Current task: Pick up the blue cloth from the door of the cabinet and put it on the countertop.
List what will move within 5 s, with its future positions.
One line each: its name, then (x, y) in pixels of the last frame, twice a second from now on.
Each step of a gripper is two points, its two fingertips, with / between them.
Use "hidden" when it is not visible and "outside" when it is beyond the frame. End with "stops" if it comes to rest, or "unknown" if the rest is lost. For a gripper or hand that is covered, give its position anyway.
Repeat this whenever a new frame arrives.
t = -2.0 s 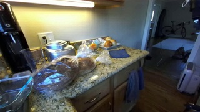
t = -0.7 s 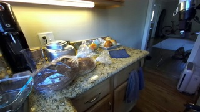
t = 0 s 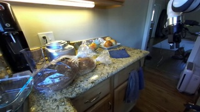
black two-finger gripper: (172, 49)/(177, 48) (167, 48)/(173, 50) (161, 57)/(165, 58) (157, 64)/(161, 62) (155, 68)/(159, 65) (153, 71)/(157, 68) (151, 73)/(156, 70) (149, 75)/(154, 72) (148, 77)/(152, 73) (146, 77)/(150, 74) (145, 77)/(148, 74)

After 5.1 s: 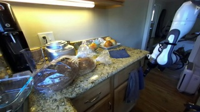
blue cloth with hanging loop: (141, 78) (141, 78) (141, 78) (141, 79) (141, 79) (142, 79) (144, 78) (146, 75) (149, 69) (153, 61) (148, 52)
black two-finger gripper: (144, 77)/(147, 73) (142, 76)/(145, 73) (141, 76)/(143, 74) (142, 76)/(142, 75) (142, 76)/(143, 75) (144, 76)/(144, 75) (147, 74)/(147, 73) (150, 70)/(151, 69) (153, 63)/(153, 62) (155, 54)/(156, 53) (149, 45)/(150, 44)

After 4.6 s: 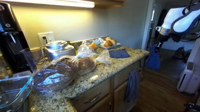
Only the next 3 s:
blue cloth with hanging loop: (153, 59) (147, 51) (137, 47) (131, 50) (129, 51) stops
black two-finger gripper: (156, 52)/(157, 51) (148, 43)/(148, 42) (138, 41)/(138, 40) (131, 46)/(132, 44) (132, 48)/(133, 46) (135, 50)/(136, 47) (137, 51)/(138, 48)

